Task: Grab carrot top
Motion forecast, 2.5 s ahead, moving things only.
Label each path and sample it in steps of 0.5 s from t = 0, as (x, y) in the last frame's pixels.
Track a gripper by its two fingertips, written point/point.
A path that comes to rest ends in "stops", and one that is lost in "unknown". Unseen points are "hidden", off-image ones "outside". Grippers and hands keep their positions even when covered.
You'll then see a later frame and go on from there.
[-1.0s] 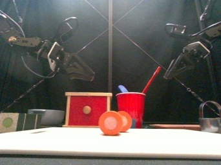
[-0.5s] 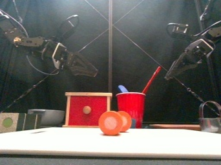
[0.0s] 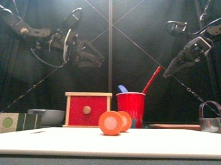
left gripper: (99, 66)/(104, 59) (99, 76)/(106, 70) (99, 87)/(108, 81) (100, 97)/(112, 93) (104, 108)/(123, 105) (108, 116)/(132, 114)
right gripper: (164, 75)/(166, 77) (167, 79)/(170, 80) (171, 82)/(174, 83) (174, 85)/(178, 86) (179, 89)/(183, 90) (183, 93)/(187, 94)

